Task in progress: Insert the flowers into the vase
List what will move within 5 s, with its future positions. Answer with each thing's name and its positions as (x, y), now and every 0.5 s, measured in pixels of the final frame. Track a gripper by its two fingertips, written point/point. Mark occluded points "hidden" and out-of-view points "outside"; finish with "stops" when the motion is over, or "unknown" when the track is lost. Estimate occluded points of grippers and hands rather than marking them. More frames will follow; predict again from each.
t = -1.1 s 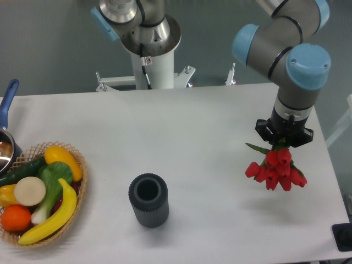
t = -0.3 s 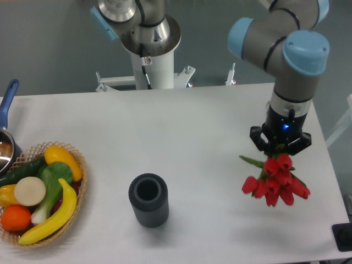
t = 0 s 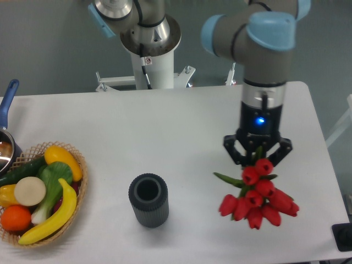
red tulip bouquet: (258, 191) (220, 183) (206, 176) (166, 163) (137, 164) (133, 177) (134, 191) (135, 198) (134, 190) (134, 182) (133, 178)
gripper: (253, 180)/(253, 180) (217, 175)/(217, 175) (208, 178)/(206, 177) (168, 169)/(165, 167) (142, 171)/(137, 166) (138, 184)/(132, 179) (141, 198)/(135, 193) (140, 202)/(134, 196) (149, 206)/(126, 183) (170, 192)/(142, 168) (205, 174)/(174, 155)

